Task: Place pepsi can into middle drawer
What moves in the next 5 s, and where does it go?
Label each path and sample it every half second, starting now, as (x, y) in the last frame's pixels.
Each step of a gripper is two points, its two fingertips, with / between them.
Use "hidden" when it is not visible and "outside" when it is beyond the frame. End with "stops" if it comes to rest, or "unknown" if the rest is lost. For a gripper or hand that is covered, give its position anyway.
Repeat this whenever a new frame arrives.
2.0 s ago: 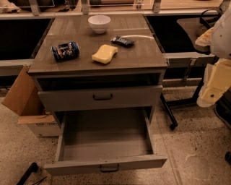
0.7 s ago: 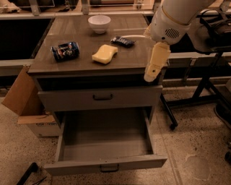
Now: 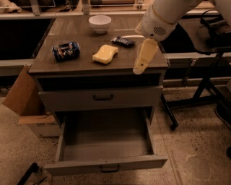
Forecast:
blue pepsi can: (65, 51) (65, 51) (65, 51) (65, 51) (65, 51) (65, 51) (65, 51) (65, 51) (65, 51) (64, 52) (60, 53)
robot gripper with yellow fingers: (137, 72)/(136, 30) (121, 65)/(123, 25) (105, 61)/(111, 22) (101, 60)/(108, 23) (90, 55)/(101, 22) (78, 54)/(87, 21) (68, 55)/(79, 23) (65, 58)/(74, 28) (63, 61)/(70, 32) (61, 62)/(67, 37) (59, 60)/(64, 44)

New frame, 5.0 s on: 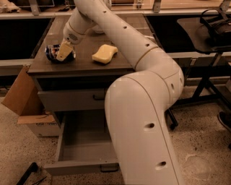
blue pepsi can: (60, 53) (61, 51) (62, 48) (63, 48) (62, 53) (62, 57) (63, 66) (61, 83) (61, 99) (64, 106) (66, 112)
robot gripper with yellow fingers: (59, 60)/(64, 44) (60, 56)/(65, 41) (61, 53)/(66, 38) (61, 53)/(66, 38) (60, 59)/(65, 43) (60, 62)/(65, 46) (60, 71)/(65, 55) (58, 88)/(64, 72) (58, 106)/(64, 90) (61, 112)/(67, 96) (64, 119)/(69, 103)

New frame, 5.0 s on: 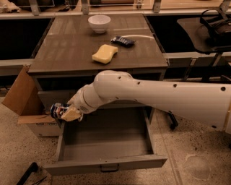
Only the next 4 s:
blue pepsi can: (66, 112) (69, 120) (71, 125) (75, 130) (79, 135) (82, 136) (84, 138) (86, 139) (90, 141)
robot gripper with yellow fingers: (64, 119)/(69, 103) (67, 127)/(72, 111) (69, 131)/(74, 116) (74, 136)/(79, 121) (79, 140)/(83, 126) (81, 142)/(86, 129) (83, 143)/(88, 131) (84, 143)/(90, 130) (85, 142)/(92, 128)

